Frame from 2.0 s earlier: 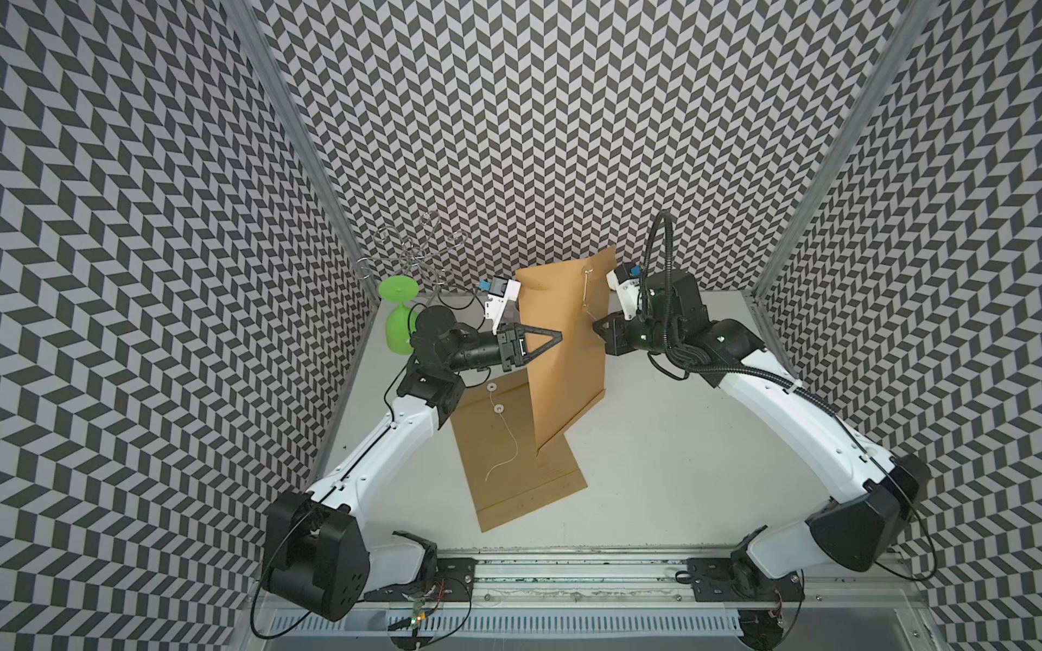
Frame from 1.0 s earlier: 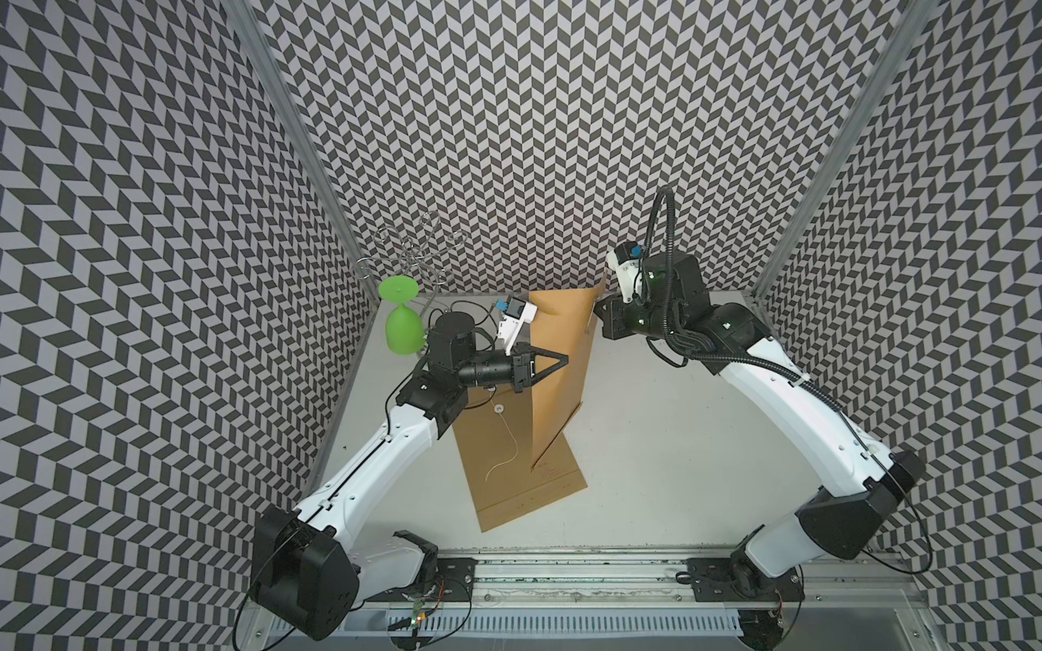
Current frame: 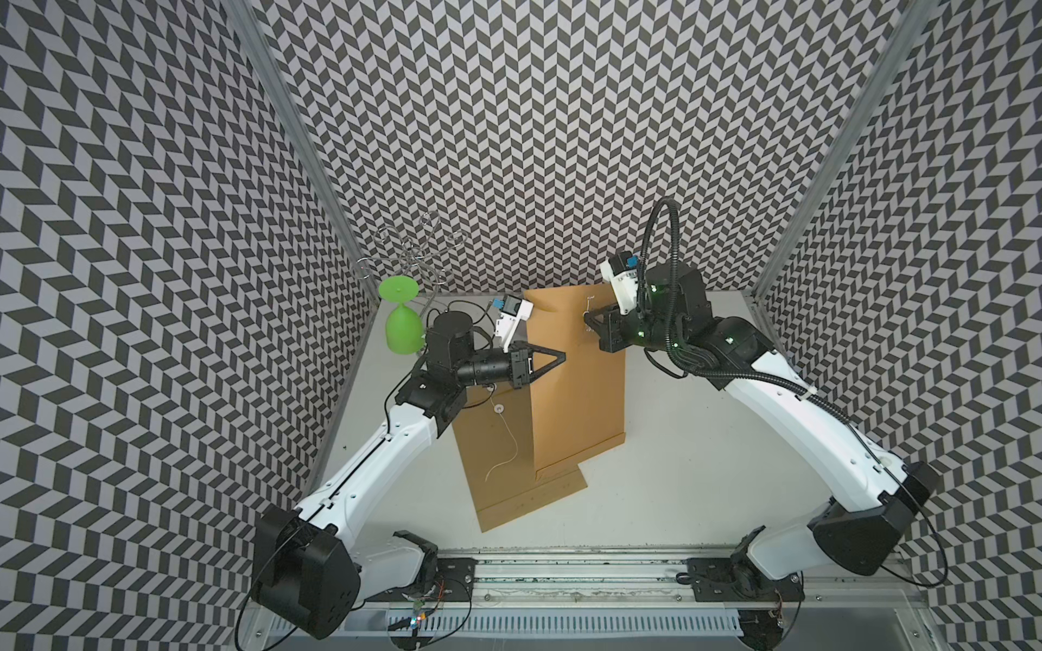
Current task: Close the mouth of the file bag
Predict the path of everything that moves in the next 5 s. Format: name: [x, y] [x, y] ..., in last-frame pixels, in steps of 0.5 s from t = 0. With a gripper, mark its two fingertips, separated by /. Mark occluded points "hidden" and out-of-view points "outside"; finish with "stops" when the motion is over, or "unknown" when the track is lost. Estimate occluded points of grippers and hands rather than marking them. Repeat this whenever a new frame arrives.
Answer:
orange-brown file bag: [578, 376] [581, 374] [578, 373] [569, 362] [566, 365] [563, 361] [568, 343] [578, 339] [611, 391] [628, 425] [628, 430]
robot's left gripper: [565, 357]/[565, 357] [565, 357]/[565, 357] [566, 354]/[566, 355] [561, 345]/[561, 346] [564, 352]/[564, 353] [566, 353]/[566, 354] [551, 331]/[551, 332] [548, 317]/[549, 317] [594, 377]/[596, 376] [589, 394]/[603, 390] [523, 365]/[546, 359]
robot's right gripper: [584, 318]/[585, 318] [606, 305]/[608, 305] [615, 304]/[616, 303] [602, 320]/[603, 320] [604, 292]/[606, 291] [597, 297]/[598, 296] [606, 318]/[609, 317] [635, 338]/[650, 337] [682, 292]/[701, 296] [653, 299]/[671, 303] [615, 340]/[631, 342]

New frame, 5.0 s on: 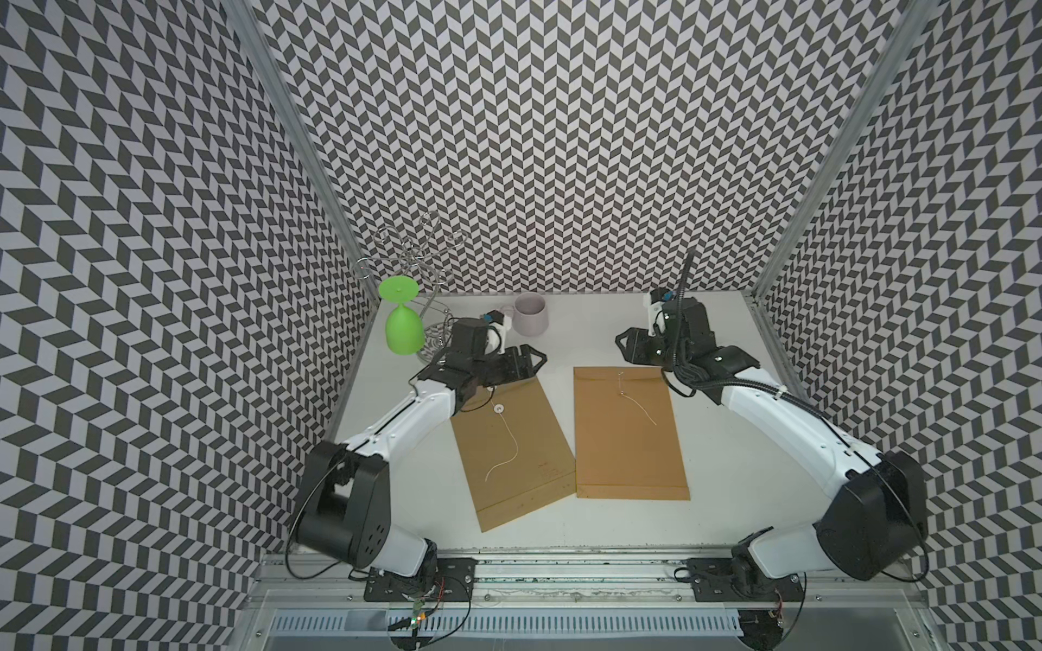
tan file bag with white buttons: [515, 446] [515, 446] [515, 446] [509, 447] [503, 448] [497, 449] [498, 451] [526, 407] [550, 438] stops
robot's left gripper: [523, 365]/[546, 359] [469, 404]/[490, 391] [452, 409]/[473, 393] [455, 434]/[478, 414] [460, 432]/[481, 412] [463, 430]/[483, 411] [462, 428]/[482, 409] [452, 341]/[471, 332] [462, 323]/[475, 322] [493, 430]/[512, 418] [502, 457]/[521, 443]
robot's right gripper: [615, 340]/[631, 342] [587, 417]/[590, 418] [547, 392]/[561, 390] [533, 406]/[556, 405] [521, 410]/[542, 412] [516, 401]/[527, 405] [530, 409]/[531, 410] [550, 366]/[550, 366] [594, 325]/[595, 325] [591, 423]/[618, 424] [598, 437]/[627, 441]

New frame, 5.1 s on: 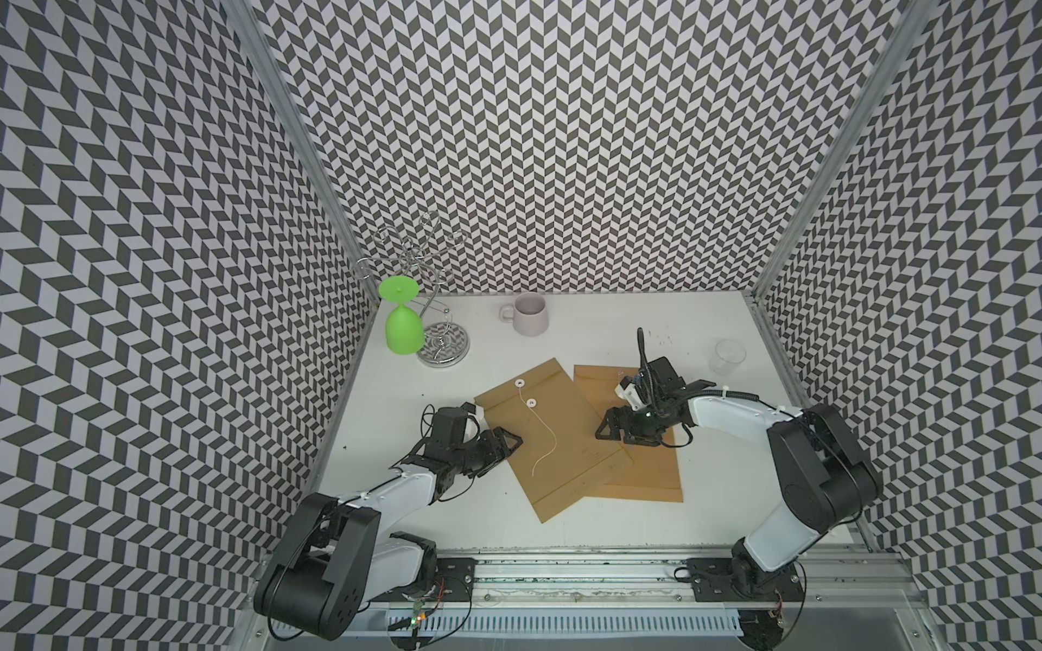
tan file bag with white buttons: [550, 436] [555, 436] [555, 436] [578, 358] [568, 257] [552, 264] [544, 265] [516, 246] [550, 239] [562, 244] [576, 278]
robot's left gripper: [503, 455]/[521, 442] [504, 450]/[522, 438] [504, 452]/[521, 439] [466, 376]/[479, 362] [470, 313]/[477, 309] [503, 274]/[506, 284] [498, 273]/[498, 274] [485, 259]/[486, 259] [518, 254]/[518, 255] [528, 261]/[529, 262] [534, 286]/[535, 287]
robot's right gripper: [596, 437]/[623, 442] [592, 437]/[612, 444] [601, 443]/[604, 444] [604, 381]/[605, 381] [617, 324]/[617, 323] [621, 338]/[621, 337] [624, 330]/[623, 324] [586, 334]/[596, 330] [555, 330]/[567, 326] [559, 312]/[578, 306] [608, 277]/[626, 262]

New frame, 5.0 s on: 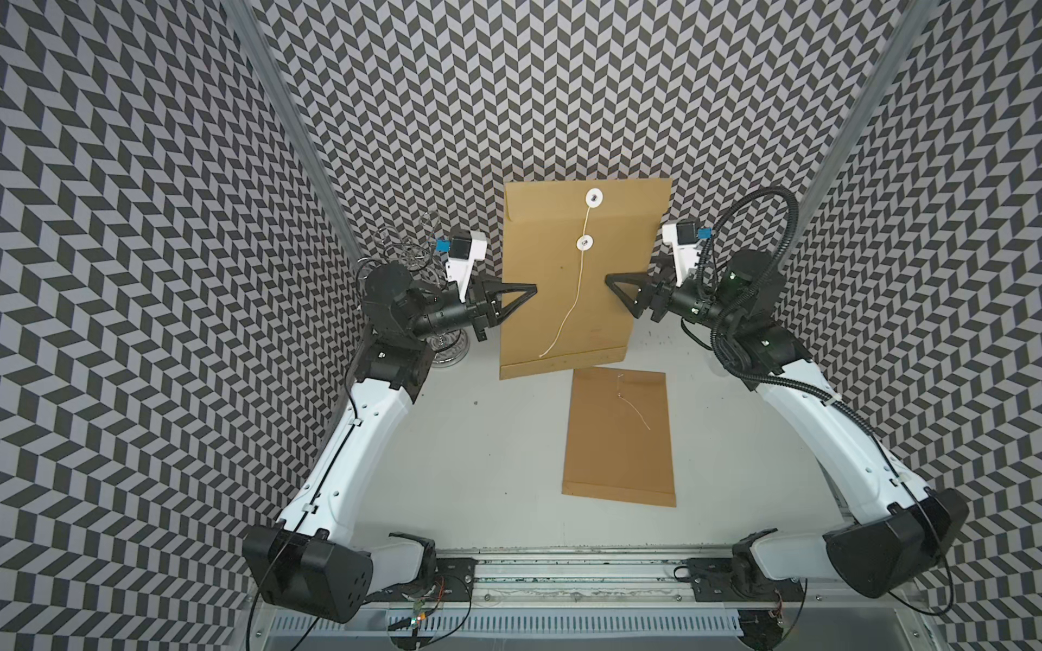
tan file bag with white buttons: [576, 278] [571, 288] [561, 290] [552, 277] [534, 264] [537, 258] [556, 257] [571, 257] [569, 264] [567, 270] [568, 290]
robot's left gripper: [534, 286]/[535, 287] [530, 282]/[533, 295] [522, 273]/[522, 276] [521, 271]/[521, 272] [486, 244]/[486, 244] [517, 249]/[517, 249] [540, 250]/[541, 251] [553, 258]/[553, 259] [555, 260]/[555, 261] [536, 252]/[537, 253] [537, 276]/[538, 276]
robot's right gripper: [608, 277]/[626, 262] [617, 291]/[617, 290] [618, 300]/[618, 299] [615, 295]/[615, 287] [592, 313]/[601, 304] [558, 336]/[567, 330] [558, 327]/[568, 322] [561, 318]/[568, 315] [563, 314]/[566, 313] [562, 325]/[563, 325] [528, 365]/[529, 364]

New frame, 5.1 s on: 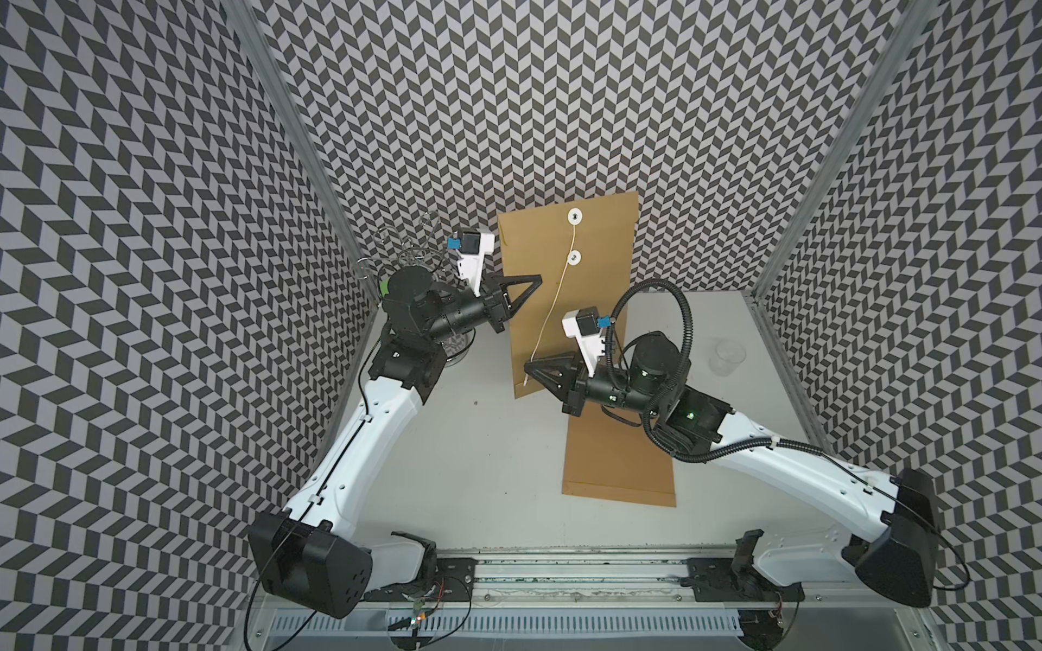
tan file bag with white buttons: [568, 295] [577, 307] [581, 313] [575, 309] [553, 314] [558, 345] [569, 355] [572, 348] [569, 338] [566, 323] [563, 316]
robot's left gripper: [539, 277]/[540, 278] [550, 291]/[550, 292] [551, 299]/[552, 300] [552, 300]/[553, 301] [524, 290]/[525, 290] [533, 319]/[534, 319] [550, 327]/[551, 327] [552, 329]/[553, 329] [542, 316]/[542, 316] [535, 297]/[536, 297] [536, 297]/[536, 297]
robot's right gripper: [525, 367]/[525, 366] [514, 374]/[514, 373] [516, 380]/[516, 379] [534, 369]/[535, 368] [557, 366]/[558, 365] [569, 314]/[570, 313] [525, 310]/[526, 309] [511, 300]/[512, 299] [539, 320]/[540, 319] [555, 327]/[556, 326] [582, 309]/[584, 308]

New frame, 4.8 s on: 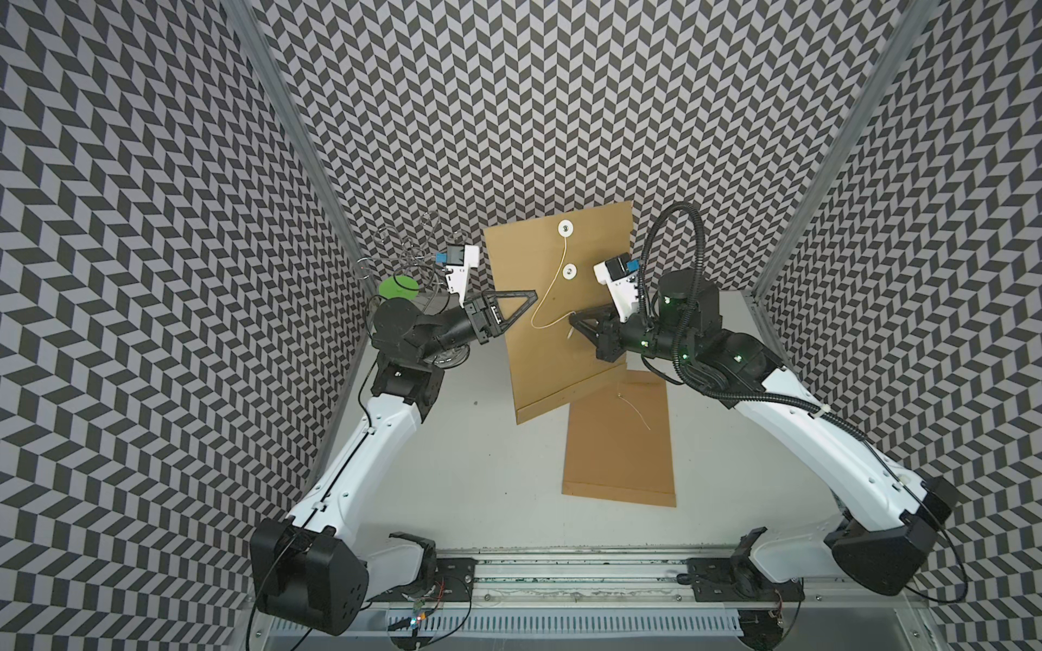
tan file bag with white buttons: [563, 312] [563, 321] [562, 328] [562, 331] [562, 340] [562, 347] [561, 352] [560, 353] [562, 350] [567, 355] [563, 360]
robot's left gripper: [535, 294]/[535, 294] [537, 300]/[537, 300] [540, 305]/[540, 305] [541, 311]/[541, 311] [540, 320]/[540, 321] [536, 323]/[536, 323] [534, 325]/[534, 326] [534, 326]/[534, 327] [535, 328]/[535, 328] [539, 328]/[539, 328] [543, 334]/[544, 334]
robot's right gripper: [570, 319]/[571, 319] [596, 302]/[597, 301] [606, 292]/[607, 292] [618, 280]/[619, 280] [624, 276]/[625, 276] [630, 274]/[631, 274] [637, 273]/[639, 272] [642, 271]/[644, 270] [638, 254]/[640, 254] [615, 246]/[616, 246] [601, 250]/[602, 250]

